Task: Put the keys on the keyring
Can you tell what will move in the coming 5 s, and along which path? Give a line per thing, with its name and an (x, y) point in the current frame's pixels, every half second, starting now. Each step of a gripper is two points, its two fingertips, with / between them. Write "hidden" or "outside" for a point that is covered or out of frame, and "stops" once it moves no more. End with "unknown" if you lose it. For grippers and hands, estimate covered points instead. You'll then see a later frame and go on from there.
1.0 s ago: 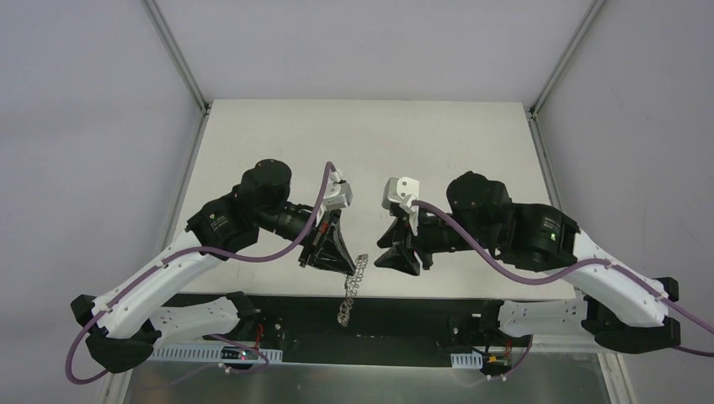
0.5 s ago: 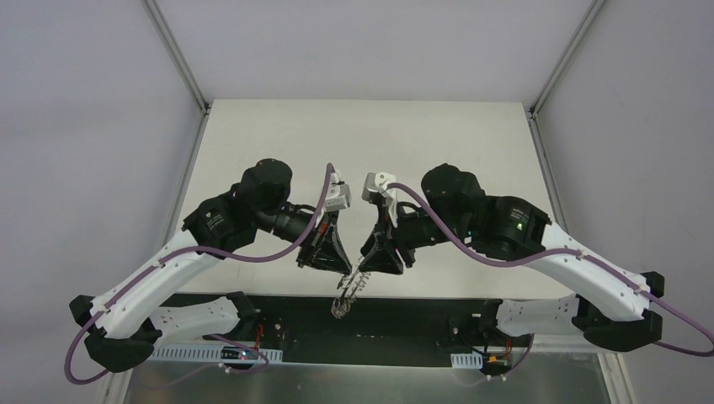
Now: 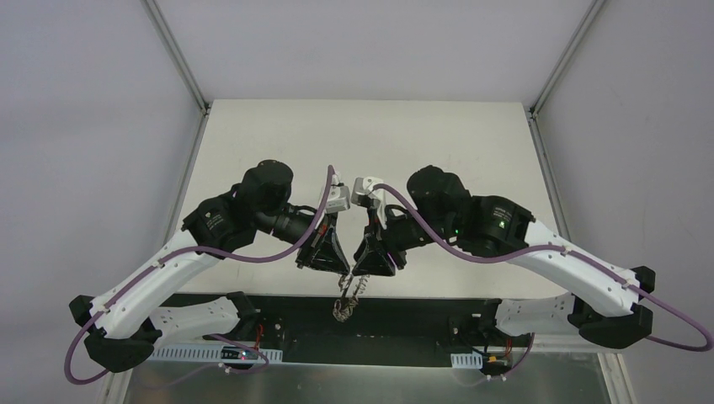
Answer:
large metal ring with small keyrings: (351, 291) (349, 292) (350, 288) (353, 285) (357, 281) (358, 277) stops
robot's left gripper: (351, 271)/(351, 272) (351, 268)/(351, 269) (349, 269)/(349, 270) (338, 254)/(337, 269) (348, 250)/(348, 263) (350, 259)/(348, 265) stops
robot's right gripper: (353, 270)/(354, 258) (352, 270)/(353, 263) (350, 266)/(350, 266) (356, 266)/(357, 265) (358, 265)/(358, 264) (361, 261)/(361, 260) (361, 259)/(361, 259) (360, 259)/(361, 258) (360, 258)/(360, 258) (362, 258)/(362, 257) (358, 262)/(358, 261)

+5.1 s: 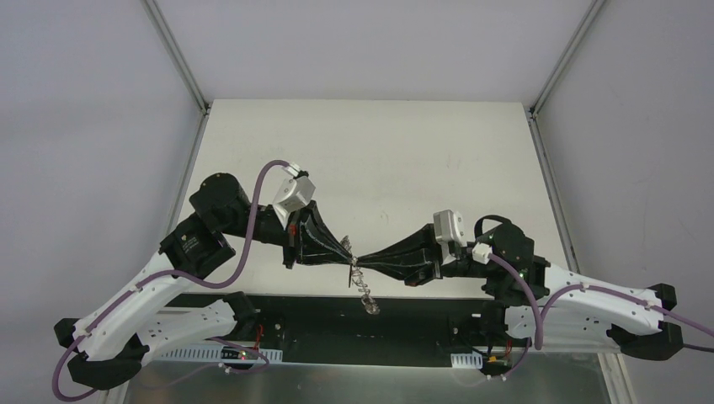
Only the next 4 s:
large metal ring with small keyrings: (359, 276) (359, 278) (358, 264) (356, 237) (361, 230) (364, 235) hidden hidden (343, 214)
robot's left gripper: (352, 258)/(352, 259) (349, 245)/(345, 269) (344, 234)/(341, 271) (350, 229)/(353, 261) (351, 236)/(353, 243) (354, 228)/(355, 229) (331, 210)/(333, 211) (335, 203)/(336, 204) (352, 200)/(369, 209)
robot's right gripper: (357, 261)/(357, 261) (363, 259)/(363, 259) (365, 242)/(365, 241) (354, 224)/(354, 223) (357, 218)/(357, 218) (366, 214)/(366, 214) (379, 208)/(404, 194) (401, 226)/(427, 218) (411, 227)/(446, 221)

